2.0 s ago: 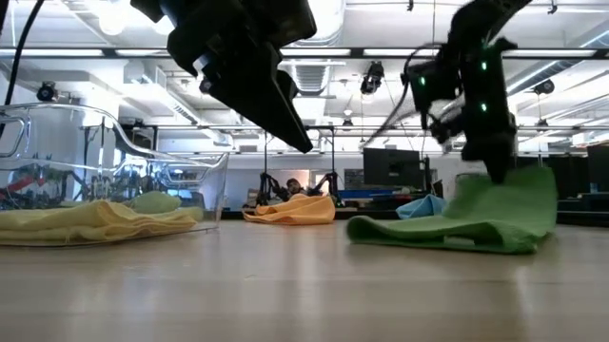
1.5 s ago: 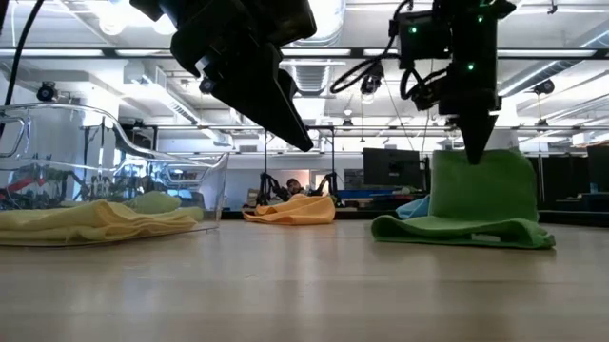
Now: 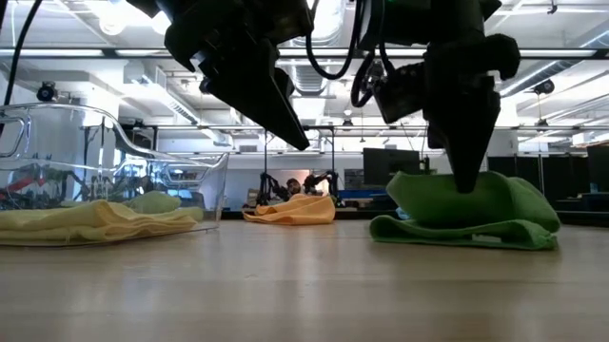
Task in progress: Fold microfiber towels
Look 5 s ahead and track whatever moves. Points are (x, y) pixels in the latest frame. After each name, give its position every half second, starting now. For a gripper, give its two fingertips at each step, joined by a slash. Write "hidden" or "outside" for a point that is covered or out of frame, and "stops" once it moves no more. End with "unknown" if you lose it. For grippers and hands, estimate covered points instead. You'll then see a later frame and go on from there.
green microfiber towel: (471, 213) (463, 221) (456, 227) (453, 230) (456, 234) (437, 234) (432, 234) (440, 241) (442, 243) (442, 243) (427, 239)
robot's left gripper: (306, 146)/(300, 142) (307, 145)/(302, 140) (372, 119)/(378, 109) (393, 213)/(405, 217) (373, 235)/(380, 241) (357, 190)/(360, 192) (373, 198)/(375, 201) (381, 205)/(365, 202) (428, 154)/(419, 164) (426, 228)/(419, 267) (405, 290)/(401, 302)
robot's right gripper: (466, 191)/(466, 191) (437, 201)/(435, 208) (485, 187)/(478, 190) (474, 195)/(465, 211) (476, 235)/(467, 237) (477, 169)/(472, 176) (466, 192)/(476, 195) (452, 182)/(459, 187) (454, 183)/(461, 186) (449, 129)/(458, 134) (449, 107)/(458, 117)

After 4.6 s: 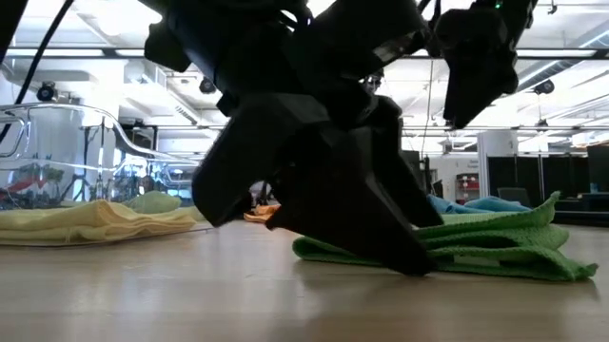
green microfiber towel: (442, 243) (423, 238) (354, 221) (298, 195) (253, 191) (201, 164) (172, 158) (120, 170) (86, 189) (87, 192) (85, 200)
robot's left gripper: (435, 240)/(425, 286) (395, 300)/(394, 302) (302, 225)/(302, 225) (282, 162)/(282, 162) (232, 164)/(232, 164) (206, 121)/(206, 121) (159, 126)/(159, 126) (116, 150)/(116, 150) (49, 182)/(47, 180) (114, 177)/(91, 164) (118, 215)/(102, 211)
robot's right gripper: (448, 120)/(457, 128) (448, 106)/(458, 116) (450, 104)/(459, 115) (452, 104)/(461, 114) (459, 106)/(466, 116) stops

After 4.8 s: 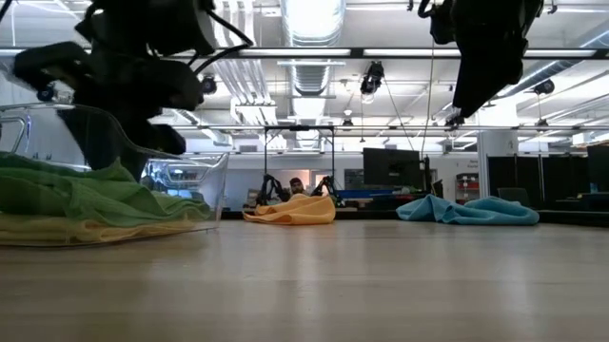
green microfiber towel: (88, 193) (81, 210) stops
orange microfiber towel: (294, 211) (294, 211) (294, 211) (294, 211) (308, 206) (326, 200) (346, 203) (367, 212) (388, 220) (370, 198) (351, 175)
robot's left gripper: (124, 193)/(109, 187) (125, 228)/(99, 223) (141, 135)/(115, 124) (197, 47)/(192, 33) (187, 66)/(181, 52) (202, 85)/(196, 78) (249, 94)/(246, 91) (249, 93)/(245, 89) (246, 94)/(242, 91) (247, 92)/(243, 88) (310, 67)/(308, 57)
robot's right gripper: (458, 108)/(464, 116) (458, 108)/(464, 116) (423, 122)/(433, 127) (282, 188)/(296, 183) (295, 219)/(300, 216) (315, 138)/(315, 138) (416, 149)/(415, 150) (321, 208)/(320, 203) (337, 226)/(337, 224) (334, 122)/(334, 122) (340, 67)/(340, 67)

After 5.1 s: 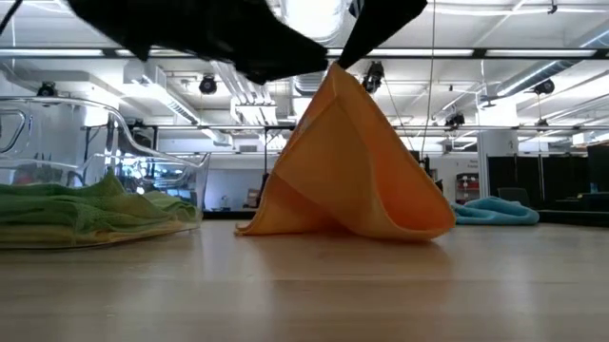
orange microfiber towel: (347, 171) (366, 157) (392, 128) (390, 132) (348, 133) (368, 114) (395, 75) (385, 123) (366, 195) (362, 199) (378, 204)
robot's left gripper: (329, 65)/(328, 56) (344, 92)/(344, 87) (334, 123)/(334, 120) (311, 196)/(310, 196) (276, 105)/(276, 105) outside outside (291, 35)/(291, 35) (280, 128)/(280, 128) (274, 128)/(274, 128) (303, 135)/(303, 135)
robot's right gripper: (344, 65)/(344, 65) (386, 28)/(386, 28) outside outside outside outside outside outside (444, 130)/(444, 130) (491, 159)/(491, 159) (503, 153)/(503, 153)

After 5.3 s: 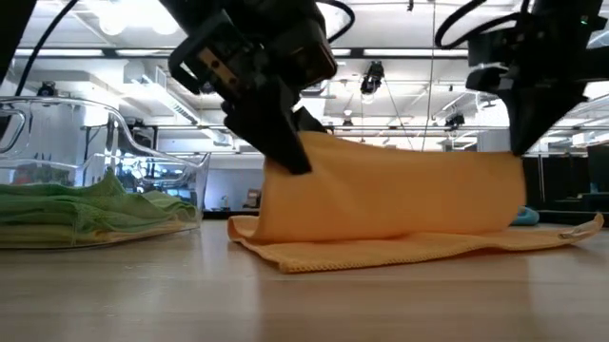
orange microfiber towel: (390, 206) (384, 212) (361, 197) (358, 208) (365, 207) (372, 207) (381, 211) (391, 223) (395, 237) stops
robot's left gripper: (305, 175)/(305, 175) (295, 183)/(295, 183) (279, 128)/(279, 128) (257, 160)/(257, 160) (259, 162)/(259, 162) (276, 196)/(276, 196) (285, 187)/(285, 187) (291, 178)/(281, 167) (292, 189)/(270, 168) (270, 219)/(241, 211) (273, 219)/(244, 211)
robot's right gripper: (519, 156)/(519, 156) (530, 179)/(530, 179) (419, 112)/(419, 112) (438, 146)/(438, 146) (481, 154)/(481, 154) (511, 168)/(511, 168) (536, 177)/(536, 177) (562, 177)/(556, 177) (583, 190)/(561, 190) (602, 230)/(579, 227) (594, 228)/(565, 221)

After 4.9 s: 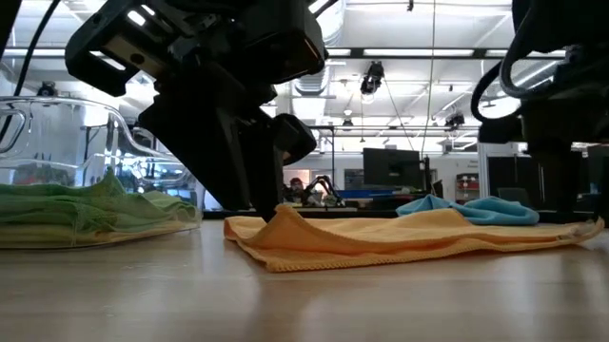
orange microfiber towel: (395, 237) (395, 237) (396, 237) (398, 233) (391, 221) (395, 238) (395, 240) (394, 240) (383, 238) (367, 236) (364, 236)
robot's left gripper: (270, 220)/(241, 212) (285, 217)/(259, 211) (297, 213)/(269, 207) (288, 231)/(286, 231) (274, 185)/(274, 185) (287, 203)/(278, 199) (301, 202)/(290, 198) (283, 252)/(279, 253) (292, 244)/(288, 246) (293, 226)/(290, 227) (341, 231)/(346, 234)
robot's right gripper: (597, 230)/(570, 224) (580, 225)/(575, 224) (576, 220)/(576, 220) (581, 197)/(581, 197) outside outside (547, 195)/(531, 191) (408, 202)/(404, 198) (365, 225)/(365, 221) (376, 179)/(375, 179) (451, 228)/(443, 228)

